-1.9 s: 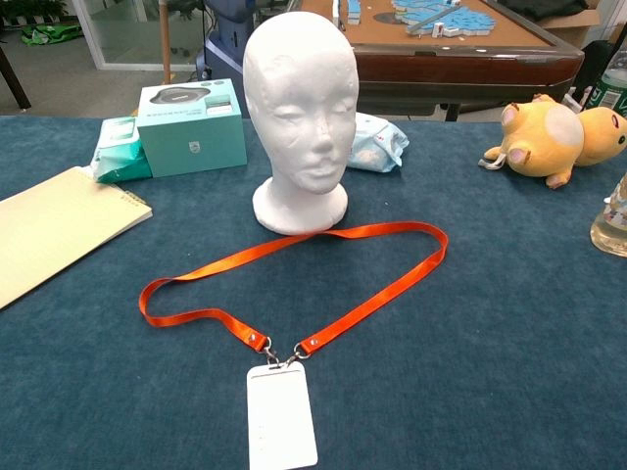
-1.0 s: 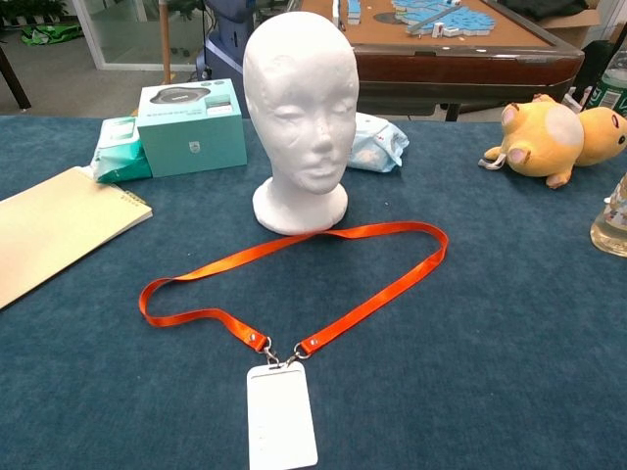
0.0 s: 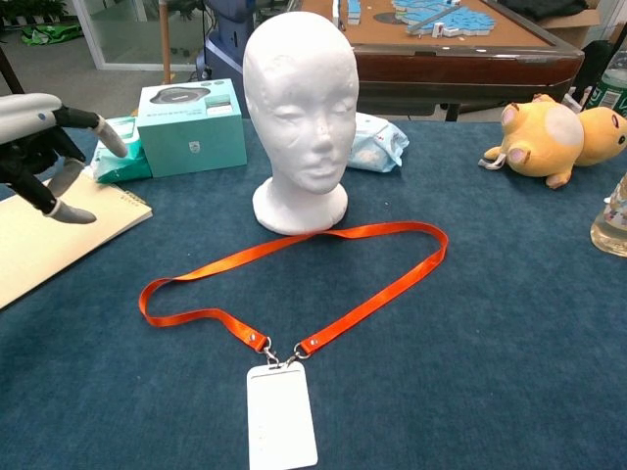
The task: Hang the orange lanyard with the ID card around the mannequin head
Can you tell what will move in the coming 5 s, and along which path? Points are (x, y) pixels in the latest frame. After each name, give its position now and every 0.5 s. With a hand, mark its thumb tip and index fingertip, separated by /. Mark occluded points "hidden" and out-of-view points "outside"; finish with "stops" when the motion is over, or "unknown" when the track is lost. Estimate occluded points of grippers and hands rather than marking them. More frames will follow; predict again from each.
left robot hand: (95, 218)/(124, 154) (184, 220)/(174, 193) (201, 248)/(202, 210) (213, 265)/(220, 225) (217, 269)/(225, 229) (226, 273)/(233, 238) (236, 272)/(239, 245) (243, 268)/(240, 250) (257, 260)/(242, 253) (259, 269)/(247, 259) (258, 268)/(248, 258)

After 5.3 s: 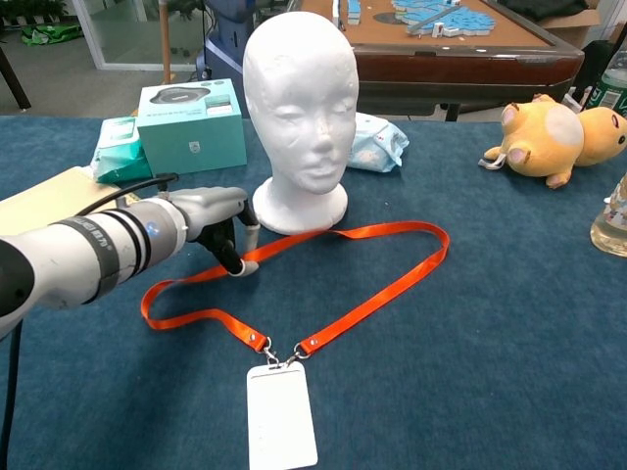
left robot hand: (257, 265)/(249, 257) (254, 263)/(249, 253) (246, 252)/(243, 243) (240, 243)/(236, 234) (239, 242)/(235, 233) (232, 236)/(229, 227) (230, 239)/(227, 229) (227, 241)/(224, 231) (225, 241)/(222, 232) stops
right robot hand: outside outside outside outside (614, 171)/(613, 136) (533, 184)/(534, 151) (490, 207)/(489, 173) (452, 218)/(453, 190) (423, 227)/(425, 203) (406, 230)/(407, 208) (400, 229)/(403, 210)

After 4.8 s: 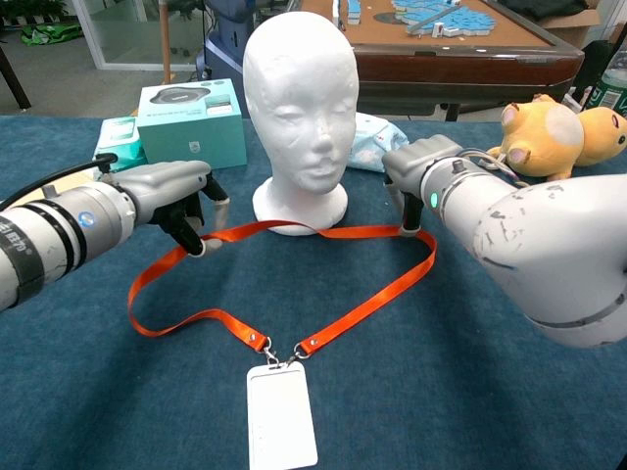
orange lanyard with ID card: (282, 341) (281, 342) (281, 342) (280, 342) (280, 343) (279, 343) (278, 343) (277, 343) (276, 340) (276, 335) (277, 320)
left robot hand: (221, 243)/(218, 233) (219, 245)/(217, 236) (218, 245)/(217, 236) (216, 247)/(213, 237) (213, 248)/(211, 238) (211, 249)/(209, 239) (209, 250)/(206, 241) (207, 250)/(204, 241) (205, 248)/(202, 239) (205, 244)/(202, 235) (206, 215)/(201, 204)
right robot hand: (401, 232)/(403, 212) (399, 223)/(403, 207) (398, 218)/(402, 202) (397, 235)/(400, 216) (395, 236)/(398, 220) (395, 233)/(398, 220) (397, 231)/(399, 219) (394, 231)/(395, 219) (391, 229)/(390, 216) (388, 217)/(387, 205) (383, 185)/(384, 175)

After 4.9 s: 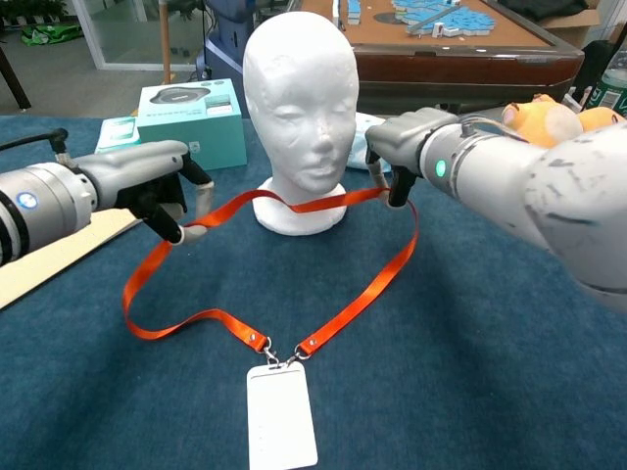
orange lanyard with ID card: (276, 326) (281, 297) (319, 225) (345, 170) (342, 165) (333, 157) (326, 142) (321, 144) (305, 173) (302, 221) (302, 221)
left robot hand: (207, 229)/(202, 218) (202, 160)/(197, 148) (235, 55)/(228, 44) (260, 0)/(251, 0) outside outside (240, 13)/(232, 4) (232, 19)/(225, 10) (228, 19)/(213, 7) outside (100, 17)/(88, 3)
right robot hand: (383, 197)/(383, 187) (385, 136)/(386, 127) (414, 50)/(416, 39) (437, 0)/(438, 0) outside outside (406, 2)/(405, 0) (396, 21)/(397, 14) (387, 37)/(393, 8) (401, 32)/(415, 0) (462, 27)/(473, 2)

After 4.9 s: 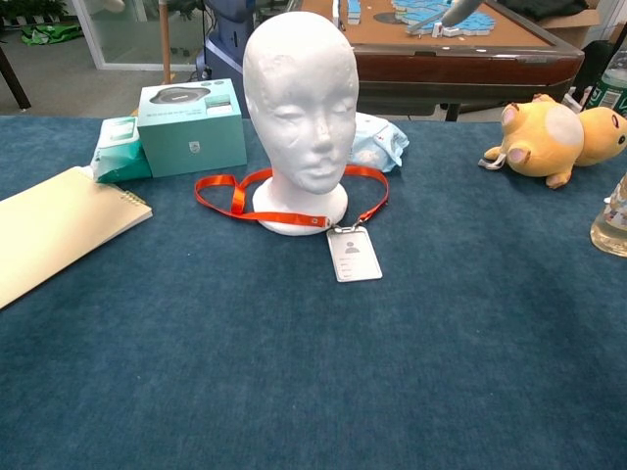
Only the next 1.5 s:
left robot hand: (122, 8)/(110, 0) (11, 55)/(0, 15) outside outside
right robot hand: (444, 23)/(454, 0) (534, 43)/(550, 8) outside outside

